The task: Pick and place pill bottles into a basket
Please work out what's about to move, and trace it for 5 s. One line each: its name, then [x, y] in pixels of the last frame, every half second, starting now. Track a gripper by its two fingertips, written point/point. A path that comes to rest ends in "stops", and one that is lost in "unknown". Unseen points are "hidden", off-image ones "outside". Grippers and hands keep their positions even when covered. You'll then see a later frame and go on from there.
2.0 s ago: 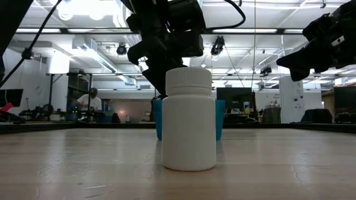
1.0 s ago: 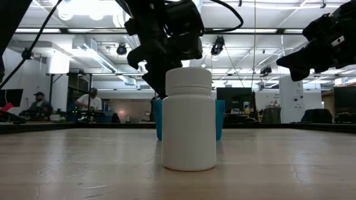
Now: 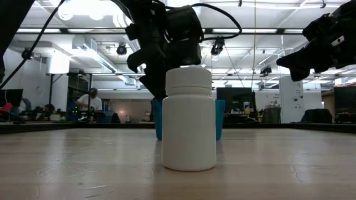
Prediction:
robot's left gripper: [183, 115]/[175, 113] [188, 108]/[180, 105] [188, 69]/[181, 66] [169, 11]/[167, 10] outside [109, 15]/[109, 15] [103, 25]/[103, 25] [78, 19]/[78, 19] [37, 11]/[37, 11] [38, 28]/[38, 28] [47, 32]/[47, 32]
robot's right gripper: [277, 62]/[277, 62] [277, 62]/[277, 62] [277, 63]/[277, 63] [277, 65]/[277, 65] [278, 49]/[278, 49] [264, 3]/[264, 3] outside outside outside outside outside

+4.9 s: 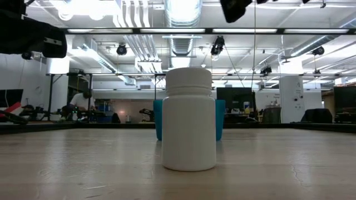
white pill bottle: [189, 119] [189, 119] [189, 119] [189, 119] [189, 119] [189, 119] [189, 119] [189, 119] [189, 119] [189, 119] [186, 107]
robot's left gripper: [44, 30]/[44, 30] [64, 42]/[64, 42] [71, 53]/[71, 53] [71, 56]/[71, 56] [75, 57]/[75, 57] stops
robot's right gripper: outside outside outside outside outside/[192, 8] [194, 2]/[181, 34] [203, 3]/[185, 38] [208, 42]/[188, 69] [202, 53]/[182, 80] [191, 69]/[173, 92] [194, 99]/[176, 114]

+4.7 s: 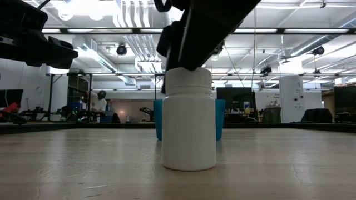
white pill bottle: [189, 119] [184, 98] [180, 77] [179, 34] [195, 34] [205, 65] [209, 77] [205, 92] [201, 108] [201, 112] [201, 112]
robot's right gripper: [188, 72]/[170, 95] [192, 100]/[176, 114] [184, 101]/[174, 110] [181, 4]/[178, 14] [197, 28]/[195, 35] [207, 58]/[205, 64] [211, 67]/[208, 71] [200, 87]/[197, 91] [202, 101]/[200, 104] [202, 110]/[200, 112] [202, 111]/[200, 113]

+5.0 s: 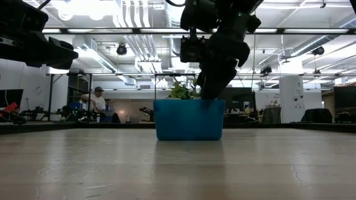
robot's right gripper: [202, 111]/[200, 113] [202, 110]/[199, 114] [194, 90]/[192, 97] [192, 65]/[190, 68] [199, 43]/[199, 43] [229, 28]/[229, 28] [254, 41]/[254, 41] [275, 32]/[275, 32] [289, 17]/[289, 17] [295, 25]/[295, 25] [295, 29]/[295, 29]

